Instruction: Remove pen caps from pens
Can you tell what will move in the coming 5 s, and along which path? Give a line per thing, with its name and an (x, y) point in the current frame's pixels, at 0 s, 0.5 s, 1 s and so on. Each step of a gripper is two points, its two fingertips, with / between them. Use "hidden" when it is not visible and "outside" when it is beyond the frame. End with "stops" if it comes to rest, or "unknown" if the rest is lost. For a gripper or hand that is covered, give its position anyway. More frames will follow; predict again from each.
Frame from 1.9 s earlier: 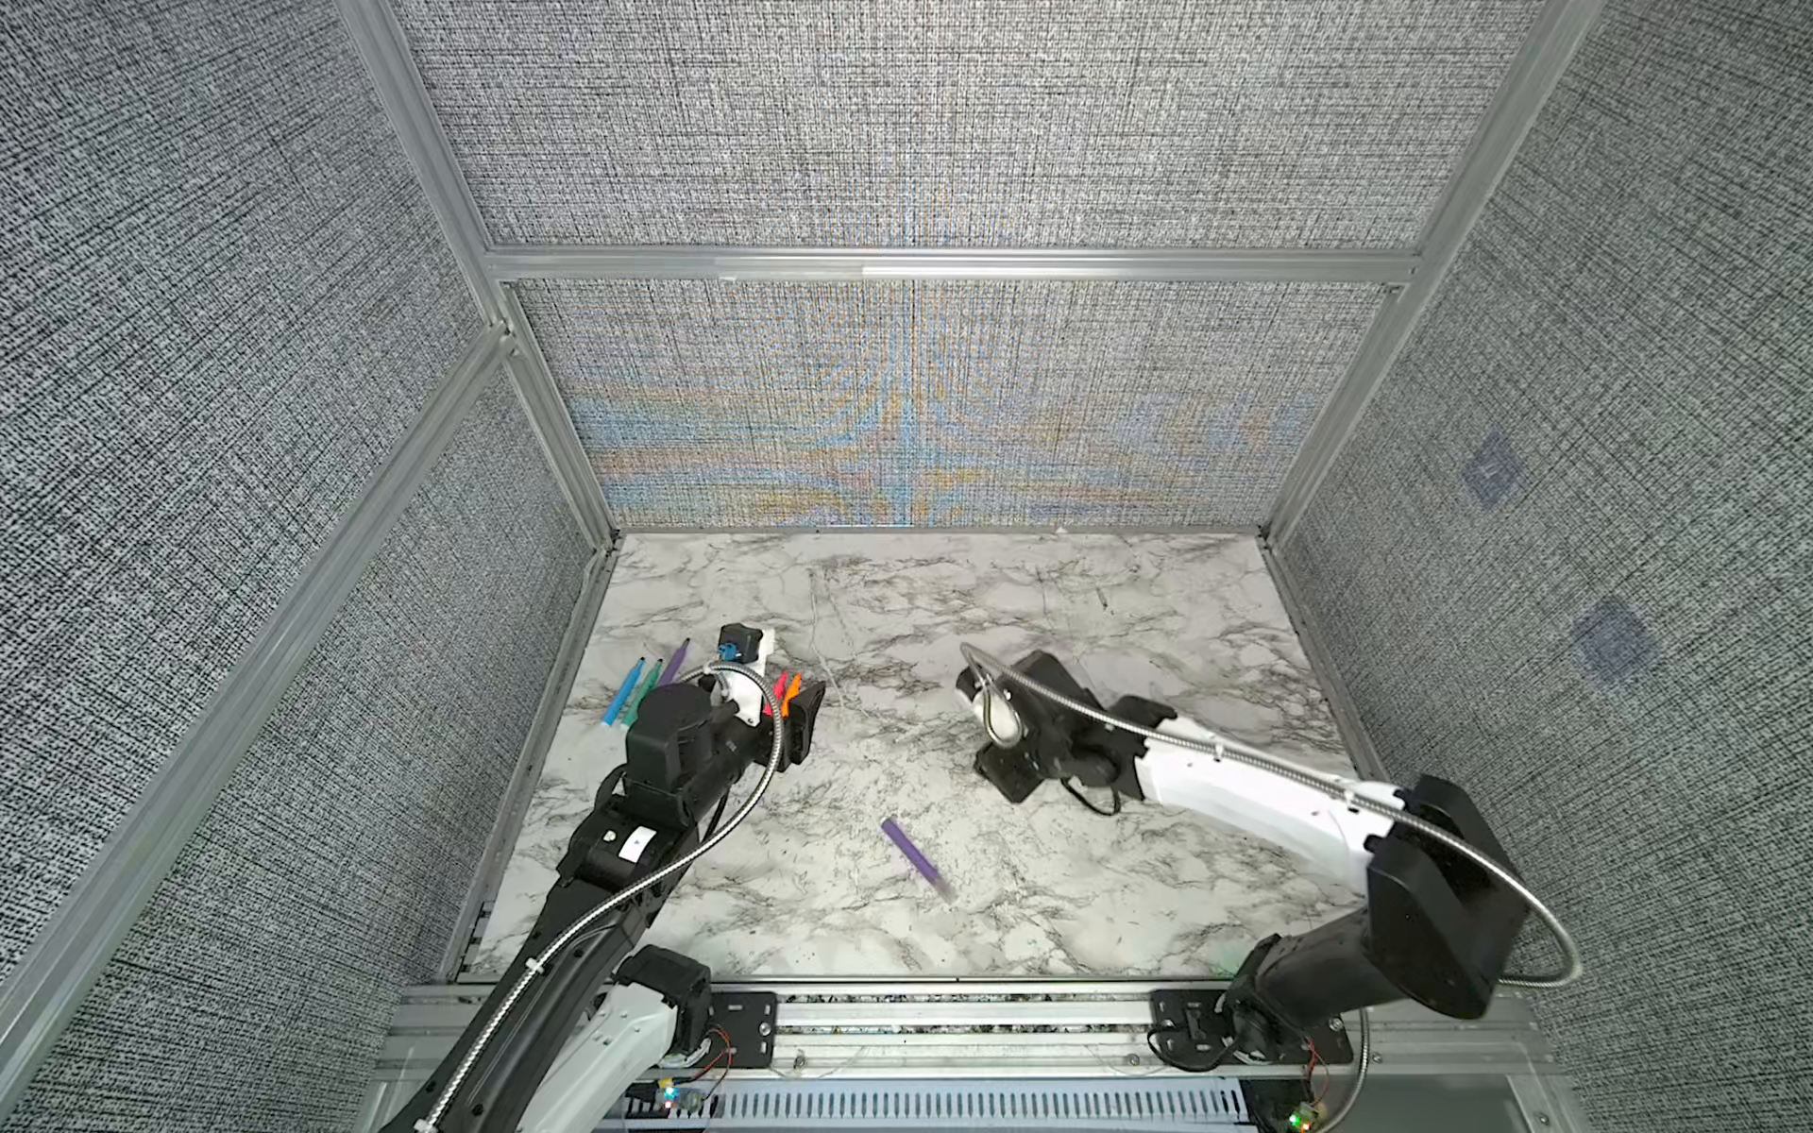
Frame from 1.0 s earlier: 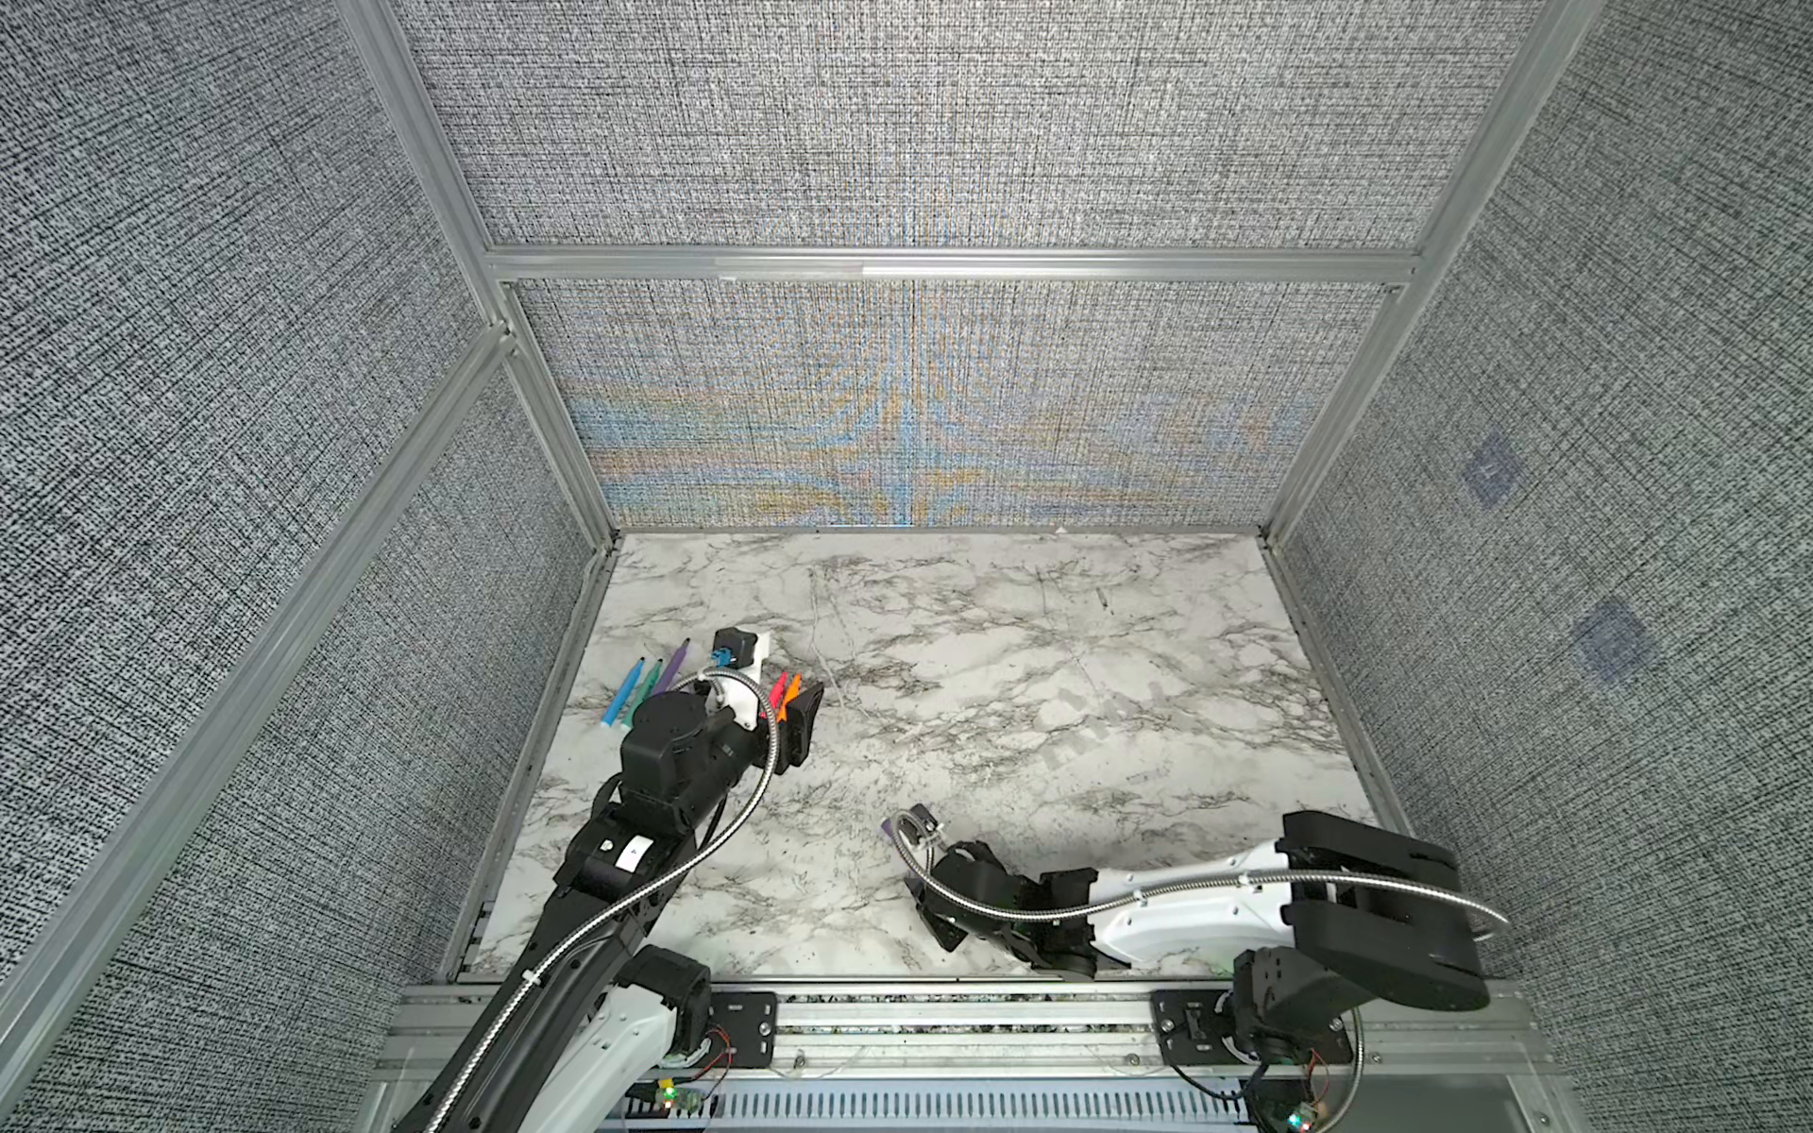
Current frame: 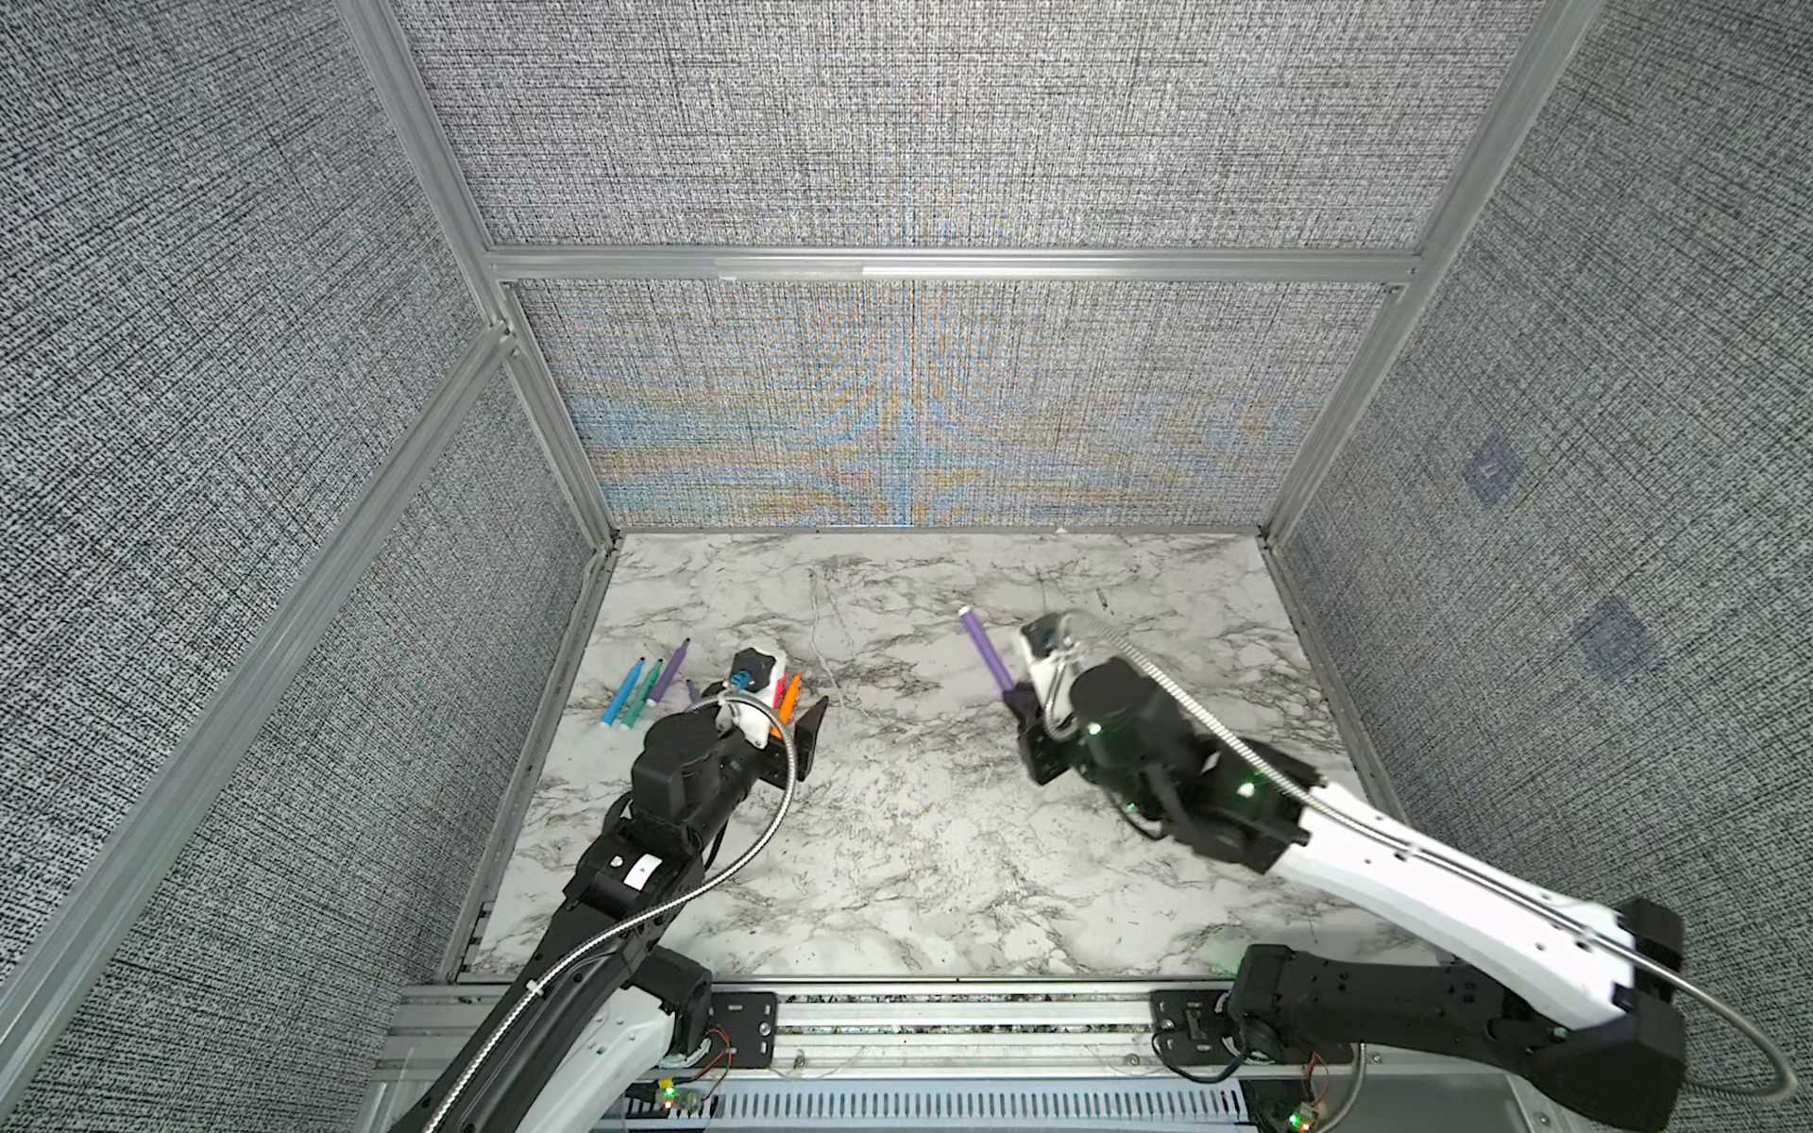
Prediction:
purple pen: (992, 654) (976, 681) (961, 707) (951, 726) (939, 729) (902, 747) (884, 772) hidden hidden hidden hidden
left gripper: (768, 688)/(830, 697) (845, 696)/(885, 713) (910, 701)/(931, 722) (924, 695)/(938, 708) (921, 698)/(933, 707) (909, 725)/(921, 742) (914, 764)/(922, 787) (911, 774)/(919, 793) (909, 767)/(918, 782) (892, 738)/(903, 751) (869, 705)/(885, 717)
right gripper: (1009, 700)/(1020, 691) (999, 717)/(1009, 707) (989, 735)/(998, 723) (980, 751)/(989, 740) (987, 749)/(1002, 729) (994, 774)/(1012, 727) (939, 824)/(945, 769) (889, 793)/(886, 752) (881, 769)/(882, 748) (905, 724)/(913, 705) (936, 674)/(949, 651)

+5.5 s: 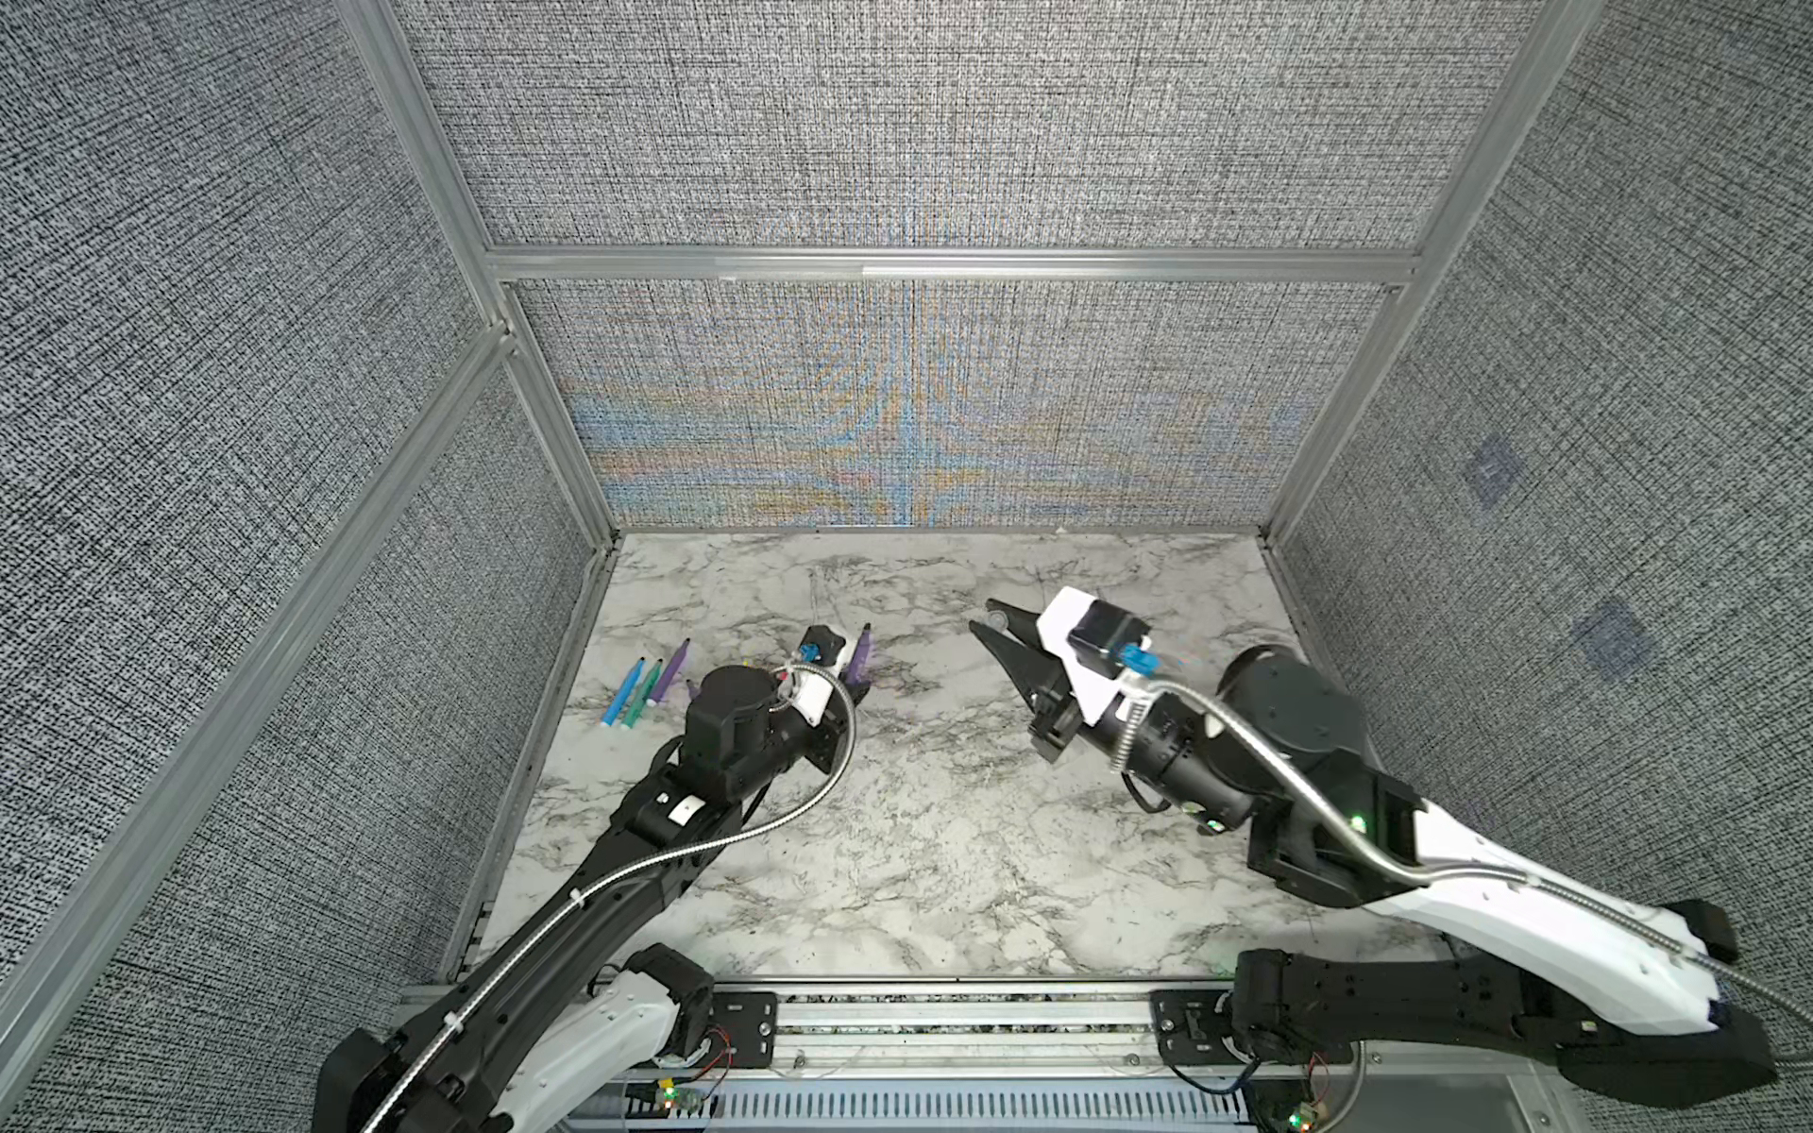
purple pen: (856, 668) hidden hidden hidden hidden hidden hidden hidden (824, 719) stops
left gripper: (847, 671)/(867, 683) (840, 686)/(860, 698) (833, 702)/(853, 713) (827, 714)/(847, 725) (827, 714)/(847, 723) (825, 714)/(847, 722) (815, 708)/(862, 714) (811, 705)/(866, 712) (807, 702)/(870, 711) (703, 706)/(788, 707) (642, 692)/(739, 687)
right gripper: (966, 623)/(986, 598) (1002, 668)/(1013, 635) (1039, 712)/(1040, 673) (1068, 747)/(1063, 701) (1045, 741)/(1044, 703) (1025, 737)/(1025, 703) (1022, 727)/(1022, 693) (1020, 725)/(1020, 691) (1017, 722)/(1017, 688) (1084, 701)/(1129, 685) (1146, 697)/(1223, 694)

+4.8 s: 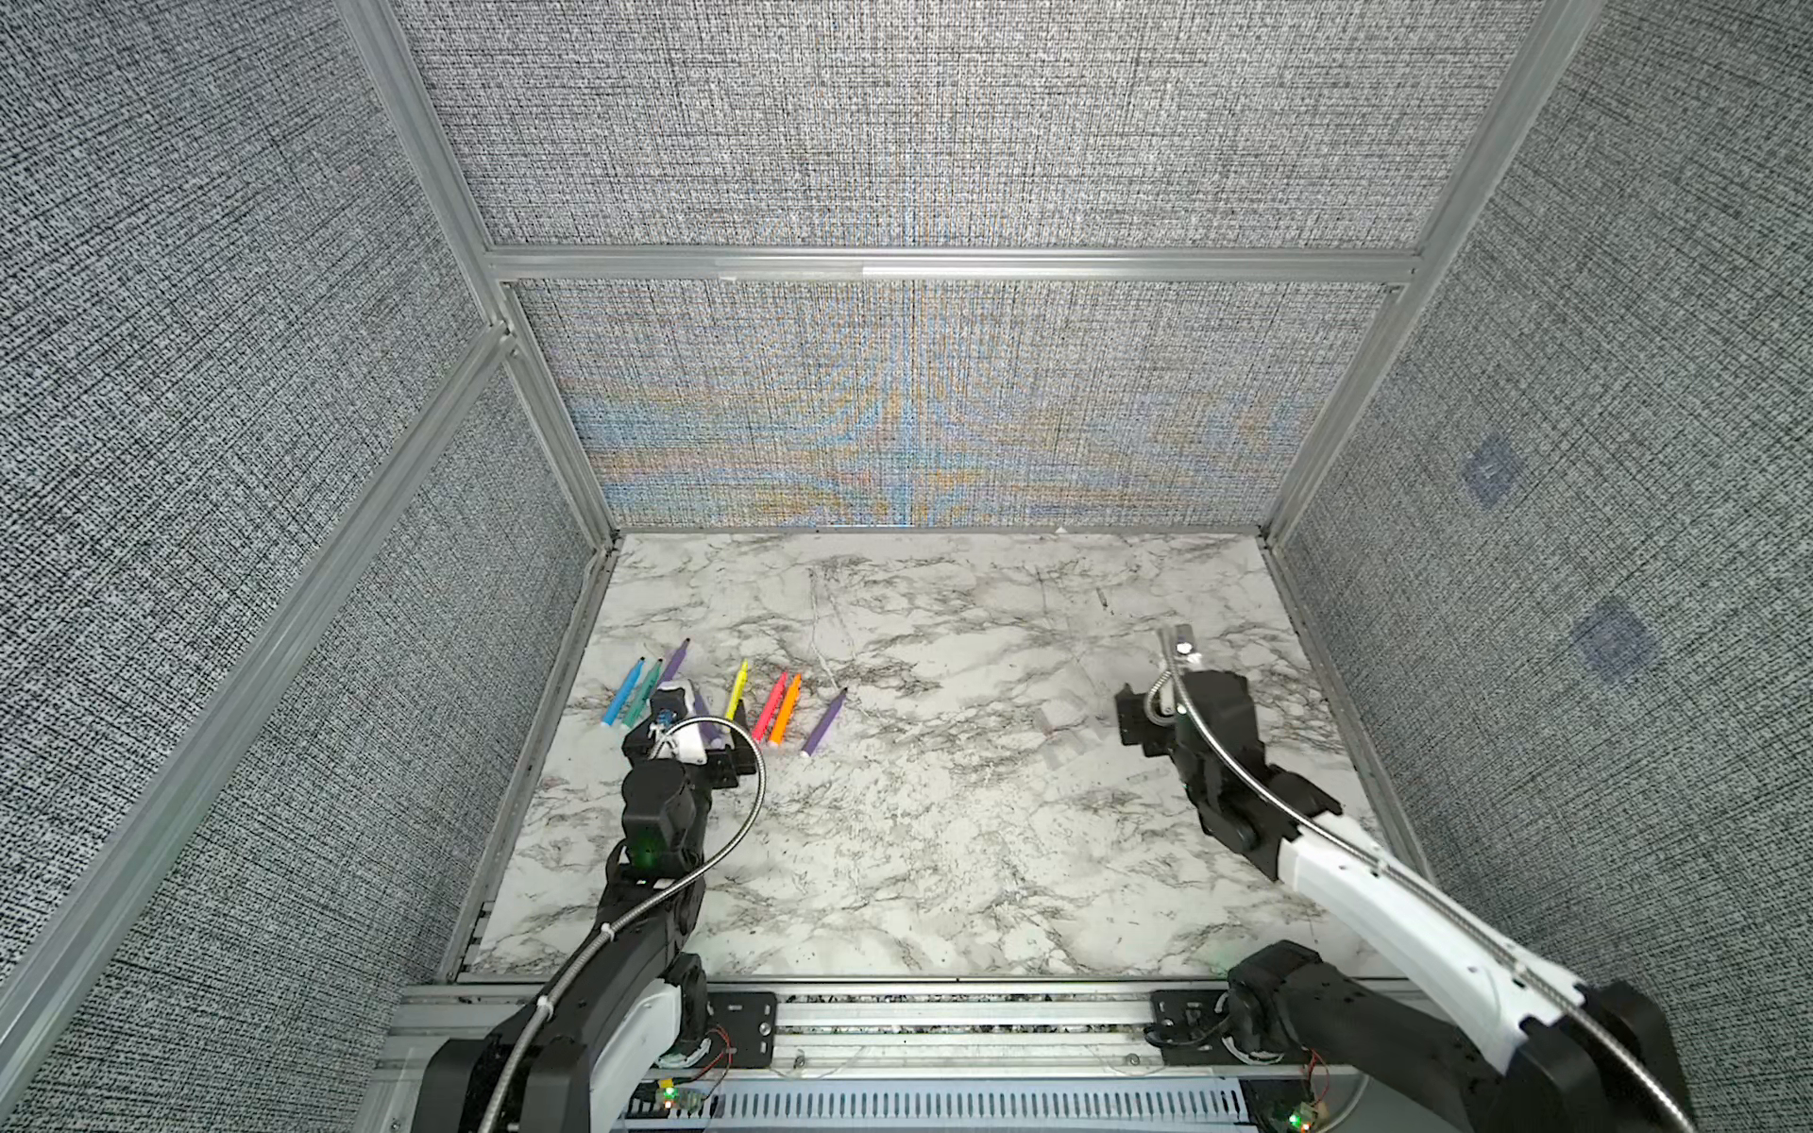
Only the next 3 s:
left gripper: (640, 708)/(739, 705) (646, 668)/(739, 660) stops
right gripper: (1125, 688)/(1195, 683) (1178, 711)/(1263, 711) (1164, 677)/(1244, 677) stops

